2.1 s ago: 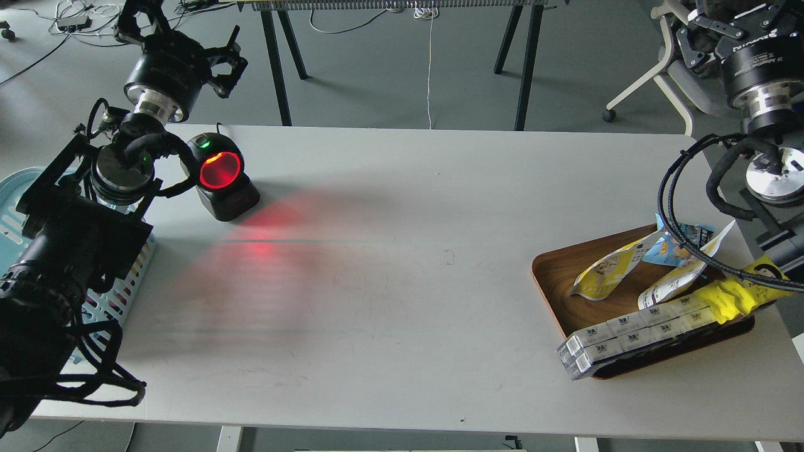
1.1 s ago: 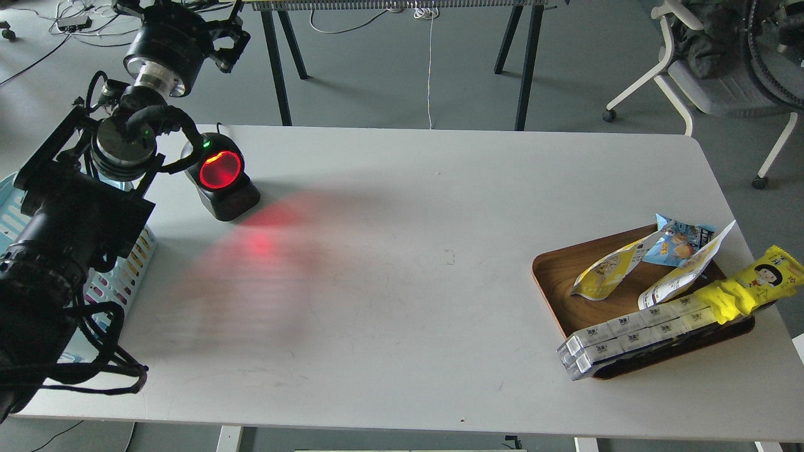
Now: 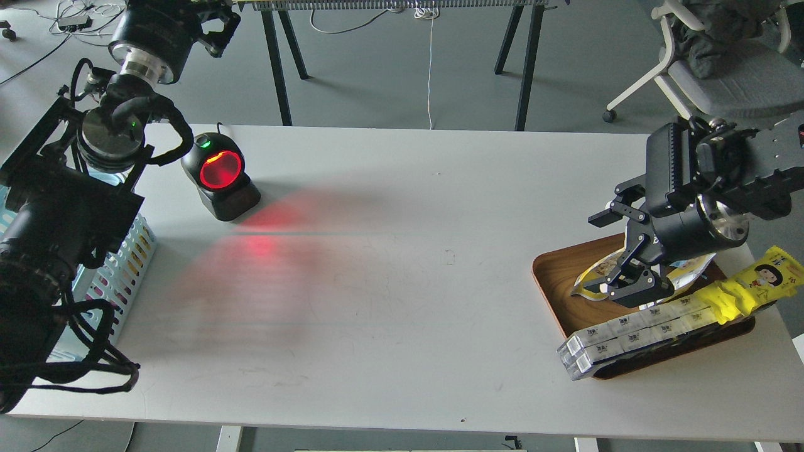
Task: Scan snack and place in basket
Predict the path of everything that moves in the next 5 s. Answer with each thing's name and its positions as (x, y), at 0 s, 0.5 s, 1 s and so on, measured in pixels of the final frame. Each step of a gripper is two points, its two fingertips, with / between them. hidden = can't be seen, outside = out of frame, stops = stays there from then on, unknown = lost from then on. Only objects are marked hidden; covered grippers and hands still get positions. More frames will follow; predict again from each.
yellow and white snack pouch: (614, 266) (615, 267) (615, 267) (615, 256) (602, 229) (575, 191) (513, 165) (422, 190) (377, 239) (362, 264) (357, 262)
robot's right gripper: (587, 290)/(594, 231) (632, 283)/(640, 232) (638, 268)/(642, 250) (635, 252)/(635, 252) (627, 239)/(627, 239) (606, 183)/(606, 183) (542, 158)/(542, 158) (444, 181)/(444, 181) (399, 218)/(399, 218) (384, 249)/(384, 249) (376, 243)/(376, 243)

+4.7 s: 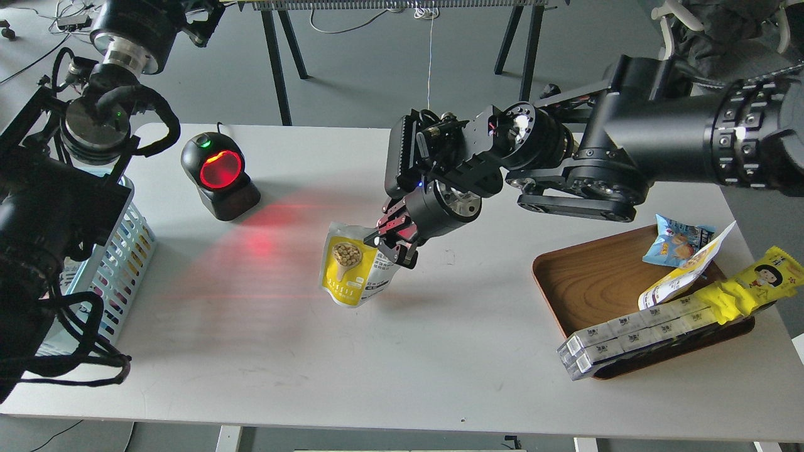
yellow and white snack pouch: (358, 265) (357, 259) (378, 262) stops
robot's left gripper: outside outside outside outside outside outside outside outside (414, 29)/(372, 36) (425, 196)/(392, 155) (411, 264)/(394, 216)
robot's right gripper: (378, 247)/(378, 247) (377, 245)/(377, 244) (382, 243)/(382, 239) (377, 248)/(381, 221) (372, 184)/(383, 148) (467, 53)/(497, 41) outside outside outside outside/(655, 26) (689, 7)/(626, 44)

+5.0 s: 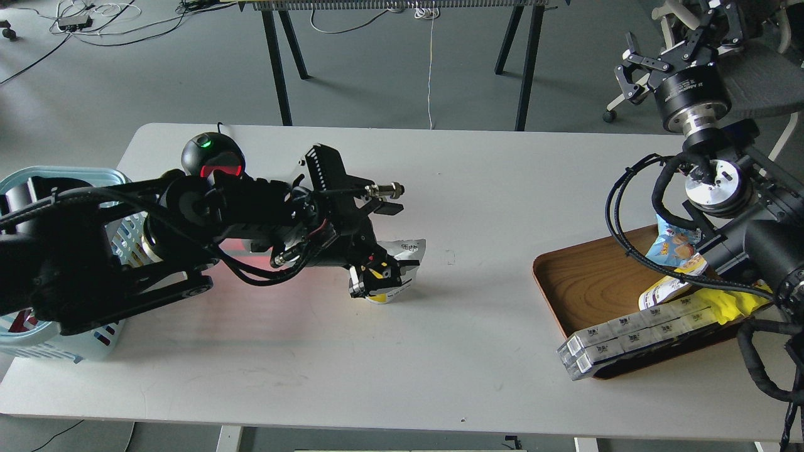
yellow and white snack pouch: (382, 267) (382, 266) (379, 265) (336, 229) (293, 195) (286, 200) (287, 201) (288, 202) (289, 205) (284, 198) (281, 170)
robot's left gripper: (410, 266)/(393, 217) (391, 262)/(387, 253) (380, 249)/(380, 249) (341, 204)/(341, 204) (286, 178)/(286, 178) (279, 182)/(279, 182) (282, 182)/(282, 182) (287, 186)/(287, 186) (288, 190)/(288, 190) (279, 176)/(279, 176) (271, 157)/(271, 157)
robot's right gripper: (689, 8)/(625, 45) (667, 18)/(606, 54) (668, 18)/(606, 54) (692, 12)/(628, 49) (703, 8)/(637, 44) (723, 5)/(654, 42) (725, 3)/(656, 39) outside/(656, 36) outside/(655, 27) outside/(660, 25) outside/(661, 25)

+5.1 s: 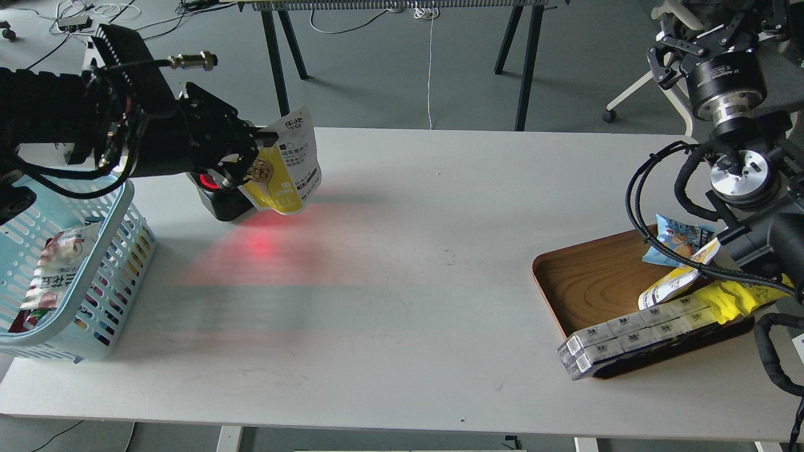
yellow and white snack pouch: (281, 163) (273, 187) (281, 193) (273, 173) (277, 159) (273, 175) (135, 157) (33, 192) (4, 239) (19, 290) (21, 299)
robot's left gripper: (270, 144)/(270, 144) (265, 168)/(265, 168) (272, 173)/(272, 173) (263, 156)/(263, 156) (264, 133)/(264, 133) (269, 158)/(269, 158) (128, 139)/(128, 139) outside outside outside outside
robot's right gripper: outside/(661, 25) outside/(661, 23) outside/(663, 22) outside/(663, 22) outside/(669, 21) outside/(669, 20) outside/(670, 19) outside/(669, 16) outside/(668, 13) outside/(671, 6) outside

